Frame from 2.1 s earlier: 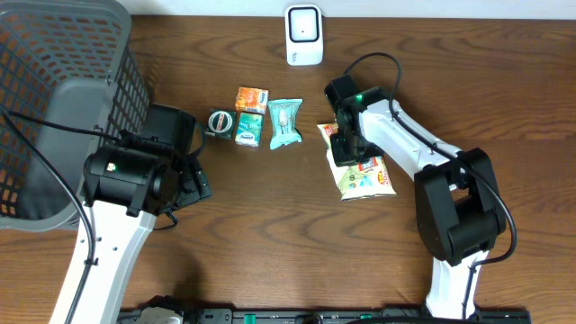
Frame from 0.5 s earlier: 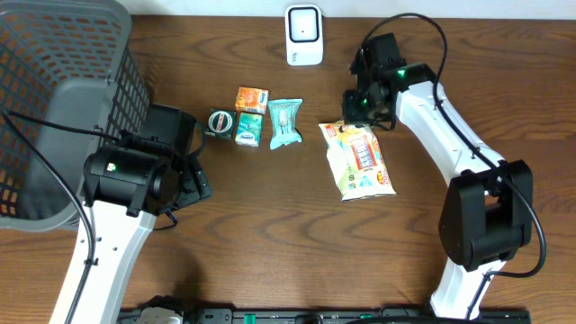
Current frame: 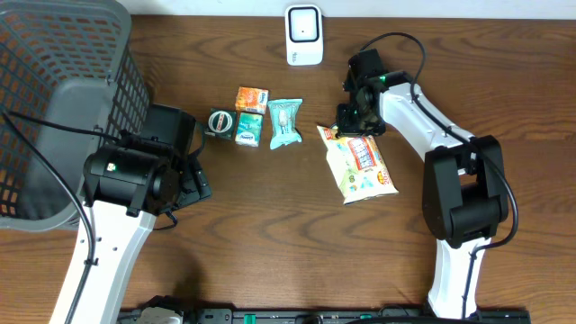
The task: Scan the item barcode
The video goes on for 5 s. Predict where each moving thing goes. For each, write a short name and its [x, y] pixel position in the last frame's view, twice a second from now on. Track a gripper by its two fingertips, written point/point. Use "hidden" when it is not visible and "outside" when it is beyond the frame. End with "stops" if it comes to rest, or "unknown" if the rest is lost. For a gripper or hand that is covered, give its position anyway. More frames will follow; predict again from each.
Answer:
yellow snack bag: [358, 163] [358, 166] [358, 166] [358, 166] [358, 166] [355, 170] [355, 173] [356, 175] [355, 176] [352, 173] [346, 163]
robot's right gripper: [347, 132]/[347, 132] [361, 130]/[365, 130] [372, 181]/[374, 181] [366, 156]/[371, 155] [361, 150]/[369, 149] [360, 161]/[360, 161] [357, 178]/[364, 177] [358, 191]/[358, 191] [346, 146]/[355, 145] [335, 157]/[340, 156] [368, 124]/[368, 124]

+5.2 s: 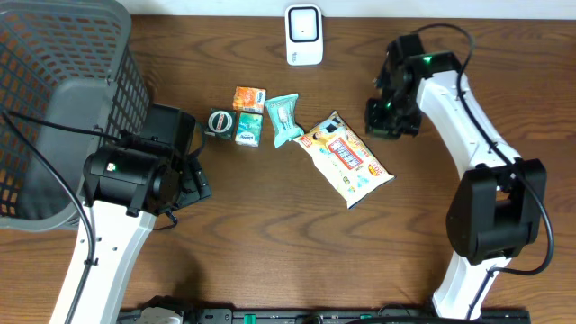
yellow snack bag: [344, 159] [346, 160] [352, 159] [358, 157] [358, 157] [353, 140] [348, 124] [348, 124] [353, 121] stops
robot's right gripper: [371, 137]/[371, 137] [335, 184]/[335, 184] [382, 172]/[382, 172] [376, 150]/[376, 150] [380, 192]/[383, 192] [373, 114]/[381, 115] [348, 121]/[357, 122] [313, 129]/[315, 129] [334, 163]/[334, 163] [338, 132]/[364, 132] [350, 111]/[384, 117]

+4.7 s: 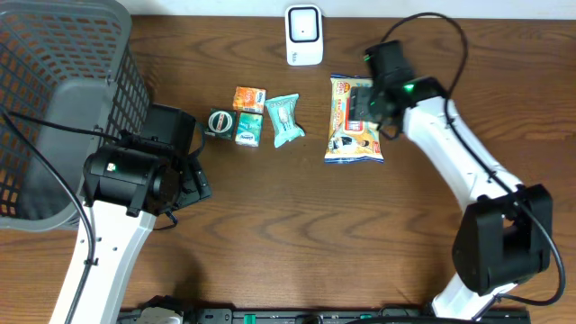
yellow snack bag: [356, 119] [356, 119] [344, 116] [342, 117] [347, 122] [348, 123] [348, 123] [346, 123] stops
robot's right gripper: [356, 105]/[388, 110] [351, 119]/[383, 127] [343, 119]/[358, 123] [344, 121]/[344, 121] [356, 84]/[357, 86] [365, 104]/[393, 120] [347, 120]/[371, 132] [323, 132]/[323, 132] [340, 93]/[340, 93] [340, 88]/[340, 88] [354, 95]/[376, 108]

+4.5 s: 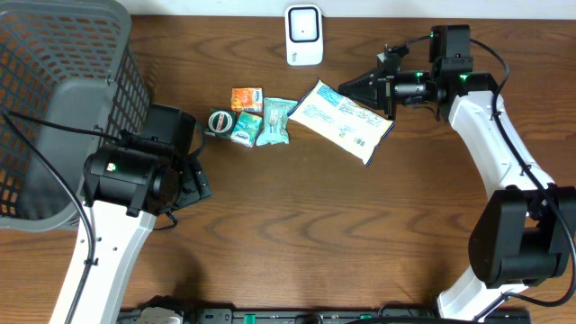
yellow snack bag: [341, 121] [342, 121] [342, 121] [349, 119] [350, 114] [339, 111] [347, 125] [369, 145] [366, 145] [353, 133] [341, 81]
robot's right gripper: [340, 88]/[340, 88] [354, 95]/[376, 108] [316, 124]/[355, 110] [329, 136]/[357, 114] [353, 126]/[353, 126] [334, 121]/[334, 121] [347, 137]/[347, 137] [383, 124]/[409, 142] [365, 138]/[390, 149] [358, 141]/[358, 141] [344, 75]/[344, 75]

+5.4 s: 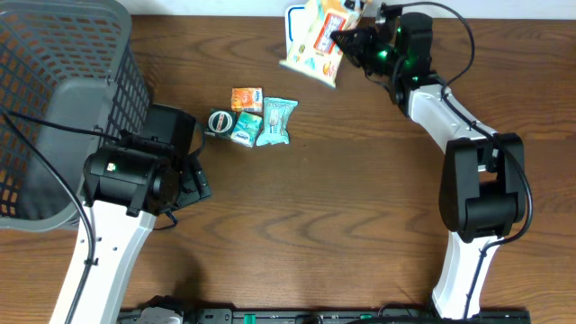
yellow snack bag: [321, 39] [354, 31] [387, 22] [419, 14] [523, 78] [546, 94] stops
teal wipes packet: [276, 121] [276, 121] [276, 121] [276, 121] [276, 121] [276, 121] [276, 121] [276, 121] [285, 123] [306, 128] [311, 129]
robot's right gripper: [335, 30]/[335, 30] outside [323, 3]/[323, 3] [450, 4]/[450, 4] [553, 50]/outside [490, 47]/[508, 74] [329, 83]/[353, 90] [277, 117]/[302, 118] [279, 130]/[300, 131] [312, 139]/[338, 139] [293, 123]/[318, 116]

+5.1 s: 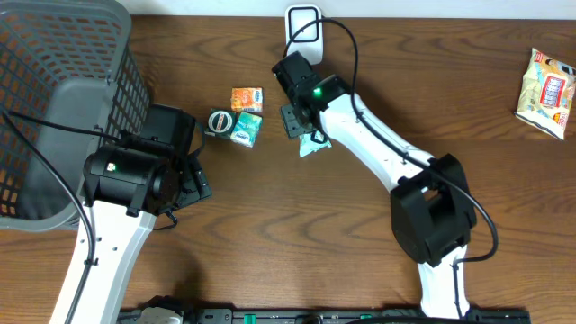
robot's right gripper: [294, 124]/[319, 117] [308, 137]/[330, 129] [287, 140]/[307, 128] [295, 139]/[313, 127] [303, 142]/[318, 131] [320, 136]/[320, 136] [307, 128]/[307, 128] [314, 134]/[325, 132] [286, 141]/[303, 129] [300, 145]/[316, 133] [294, 147]/[308, 136]

